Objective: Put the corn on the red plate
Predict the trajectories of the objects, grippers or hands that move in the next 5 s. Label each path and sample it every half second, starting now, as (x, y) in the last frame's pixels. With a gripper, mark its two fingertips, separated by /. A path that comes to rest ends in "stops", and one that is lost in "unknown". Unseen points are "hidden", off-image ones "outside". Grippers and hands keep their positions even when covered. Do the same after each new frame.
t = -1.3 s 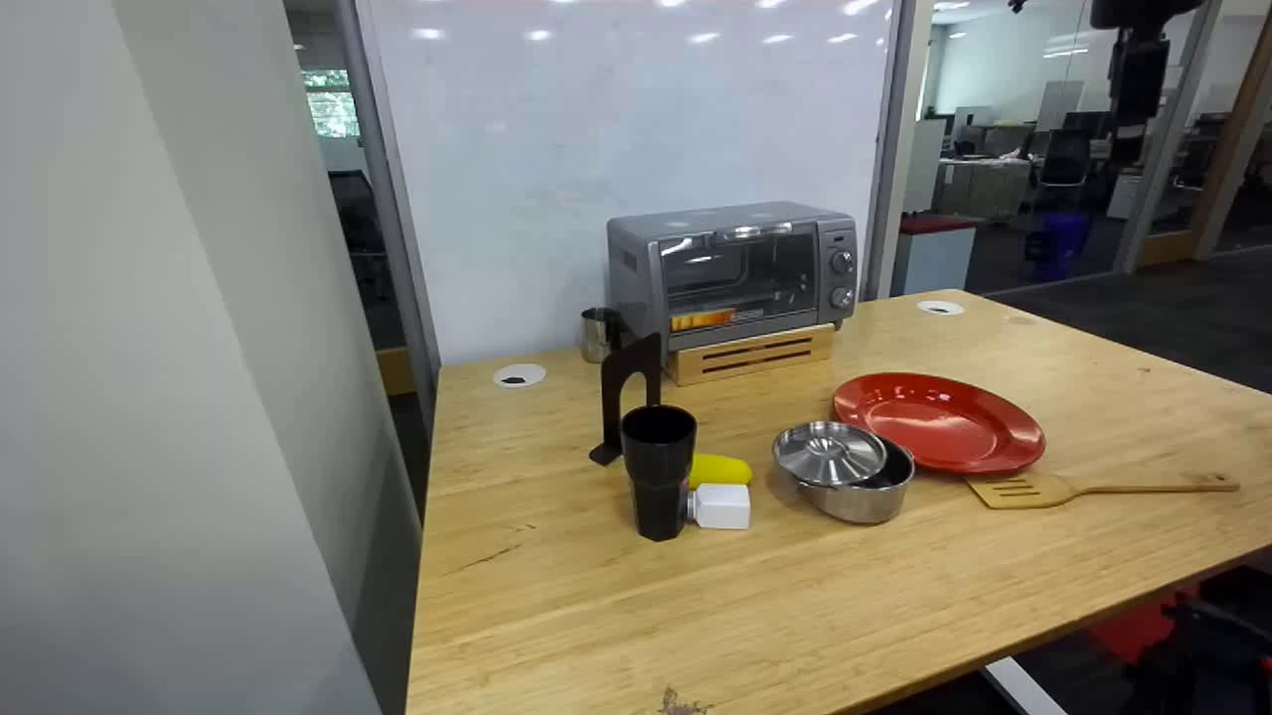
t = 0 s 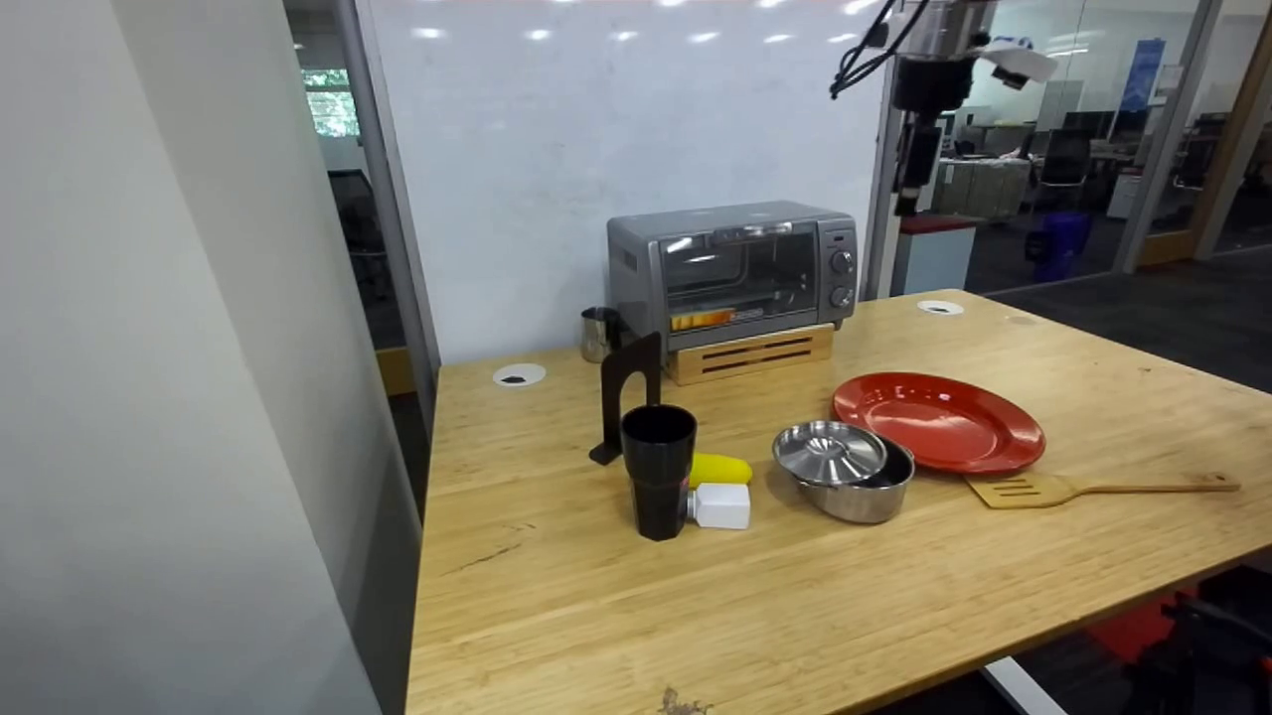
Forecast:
gripper: (896, 192)/(902, 215) (798, 246)/(819, 267) (764, 282)/(775, 307) (755, 310)/(761, 337) (752, 315)/(758, 342) (715, 389)/(724, 426) (700, 423)/(711, 466) stops

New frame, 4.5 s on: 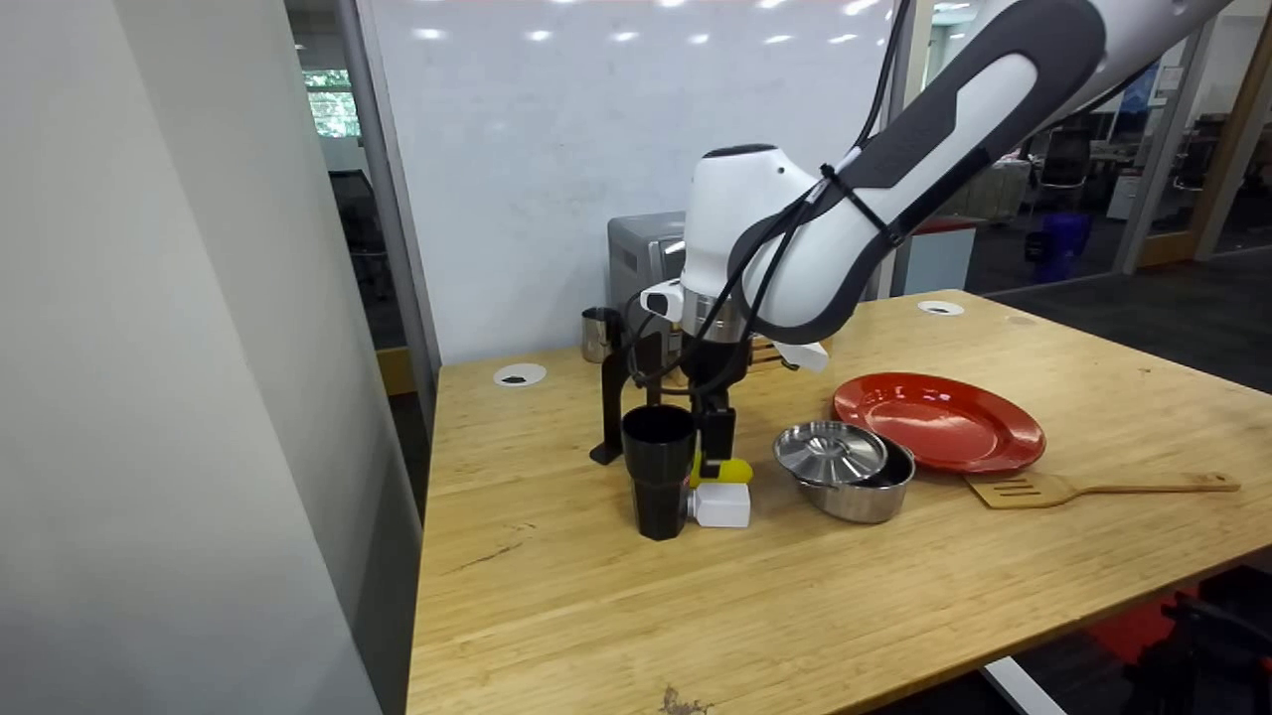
yellow corn cob: (692, 469) (692, 469) (692, 469) (687, 461) (702, 405) (797, 321) (928, 280) (956, 318) (924, 381) (917, 399) (918, 416)
gripper: (696, 428)/(709, 473) (696, 429)/(709, 474) (691, 450)/(702, 490) (686, 462)/(692, 484) (703, 410)/(709, 429) (796, 330)/(802, 344) (932, 293)/(929, 301) (962, 329)/(952, 336) (930, 392)/(918, 400) (914, 415)/(902, 423) (928, 420)/(913, 429)

